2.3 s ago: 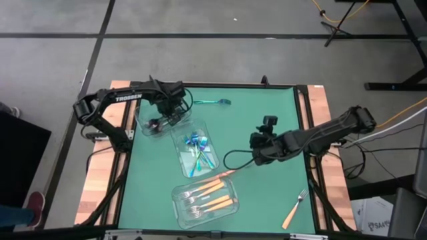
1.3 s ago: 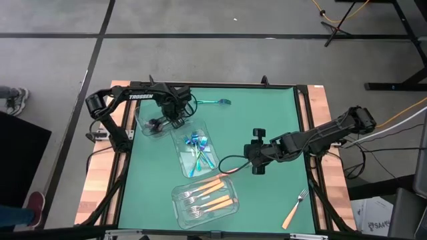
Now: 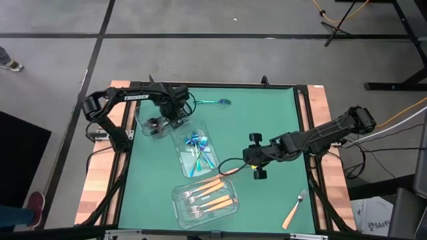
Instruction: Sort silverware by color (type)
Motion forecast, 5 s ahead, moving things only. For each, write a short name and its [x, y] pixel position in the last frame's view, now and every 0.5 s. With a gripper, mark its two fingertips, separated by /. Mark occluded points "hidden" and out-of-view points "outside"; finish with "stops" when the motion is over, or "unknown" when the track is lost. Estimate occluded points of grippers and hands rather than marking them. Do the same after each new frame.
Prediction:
wooden-handled fork: [218, 176] [218, 176] [218, 176] [218, 176] [218, 176] [218, 176] [224, 166] [229, 157] [235, 147] [232, 127] [229, 111]
robot's left gripper: [171, 118]/[172, 120] [173, 120]/[175, 121] [178, 126]/[179, 128] [177, 125]/[178, 127] [178, 125]/[178, 127] [178, 125]/[179, 127] [178, 125]/[179, 127] [179, 125]/[180, 127] [183, 123]/[184, 125] [190, 121]/[191, 123] [209, 117]/[210, 119]
robot's right gripper: [245, 161]/[245, 156] [241, 162]/[240, 157] [240, 169]/[239, 164] [241, 171]/[240, 166] [239, 169]/[238, 165] [239, 168]/[239, 166] [242, 166]/[242, 166] [250, 161]/[250, 161] [248, 145]/[248, 145] [241, 128]/[241, 128] [231, 113]/[231, 113]

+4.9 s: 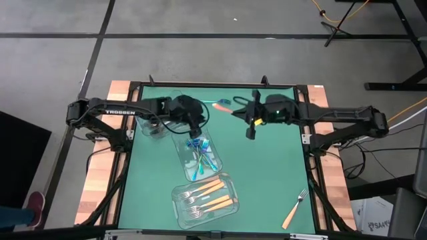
robot's left gripper: [205, 119]/[205, 121] [222, 111]/[223, 114] [225, 107]/[226, 110] [226, 107]/[226, 110] [226, 106]/[226, 109] [226, 108]/[226, 111] [226, 110]/[226, 113] [226, 109]/[226, 115] [226, 109]/[226, 115] [227, 115]/[227, 121] [228, 115]/[229, 121]
robot's right gripper: [232, 115]/[232, 115] [228, 110]/[228, 110] [228, 110]/[228, 110] [222, 110]/[222, 110] [221, 111]/[221, 111] [221, 114]/[221, 114] [221, 116]/[221, 116] [221, 117]/[221, 117] stops

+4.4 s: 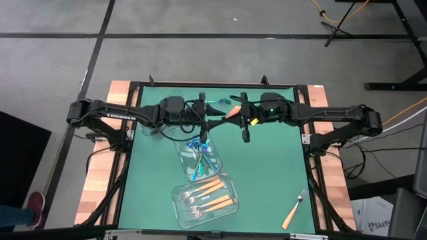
wooden-handled fork: [228, 116] [228, 116] [228, 116] [228, 116] [228, 116] [229, 118] [224, 139] [219, 166] [213, 193] [210, 196] [207, 193]
robot's left gripper: [226, 114]/[227, 120] [228, 115]/[229, 121] [229, 113]/[229, 119] [230, 114]/[231, 119] [231, 115]/[231, 117] [231, 117]/[231, 118] [230, 129]/[231, 131] [225, 163]/[225, 164] [216, 194]/[216, 196] [211, 203]/[211, 205] [208, 195]/[208, 196]
robot's right gripper: [222, 119]/[222, 119] [223, 120]/[223, 120] [223, 120]/[223, 120] [223, 120]/[223, 120] [223, 120]/[223, 120] [223, 122]/[223, 118] [240, 128]/[240, 124] [246, 132]/[246, 128] stops

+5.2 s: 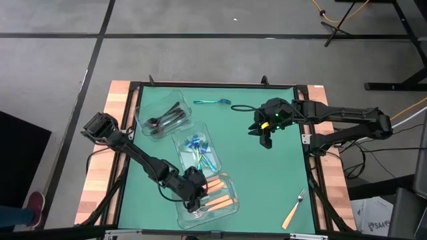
robot's right gripper: [249, 134]/[249, 130] [249, 134]/[249, 130] [249, 134]/[249, 130] [250, 148]/[250, 144] [267, 175]/[269, 171] [284, 201]/[287, 198] [290, 208]/[293, 207] [292, 213]/[296, 211] [292, 213]/[295, 211] [290, 216]/[293, 214] [289, 219]/[293, 217]

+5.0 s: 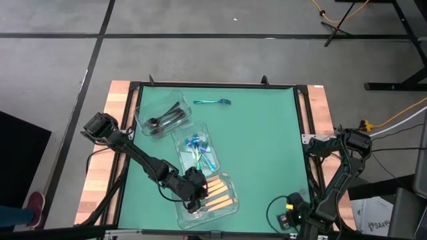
wooden-handled fork: [294, 209] [293, 208] [292, 207] [292, 207] [289, 205] [288, 204] [286, 203] [285, 202] [282, 201] [271, 197] [253, 189]
robot's left gripper: [208, 193]/[208, 196] [208, 193]/[208, 196] [208, 193]/[208, 196] [207, 194]/[207, 198] [207, 194]/[207, 198] [207, 194]/[207, 198] [207, 194]/[207, 198] [207, 194]/[207, 198] [207, 195]/[208, 198] [209, 200]/[209, 204] [205, 204]/[205, 208]
robot's right gripper: [289, 219]/[293, 217] [283, 211]/[287, 210] [294, 206]/[298, 206] [293, 205]/[297, 205] [291, 202]/[295, 202] [283, 200]/[286, 198] [284, 200]/[287, 197] [284, 200]/[285, 199] [281, 198]/[281, 198] [269, 196]/[269, 196] [253, 188]/[253, 188]

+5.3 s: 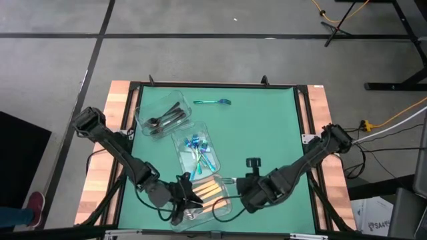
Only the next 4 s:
wooden-handled fork: [242, 183] [221, 194] [208, 198] [201, 202] stops
robot's left gripper: [203, 203]/[202, 207] [200, 199]/[199, 203] [191, 181]/[191, 185] [191, 179]/[191, 183] [191, 180]/[191, 184] [191, 180]/[191, 184] [191, 180]/[191, 184] [199, 164]/[200, 167] [217, 137]/[217, 141]
robot's right gripper: [245, 181]/[245, 181] [224, 193]/[224, 193] [206, 207]/[206, 207] [199, 204]/[199, 204] [199, 201]/[198, 200] [199, 202]/[198, 199] [199, 200]/[197, 197] [213, 193]/[211, 189] [244, 177]/[243, 174]

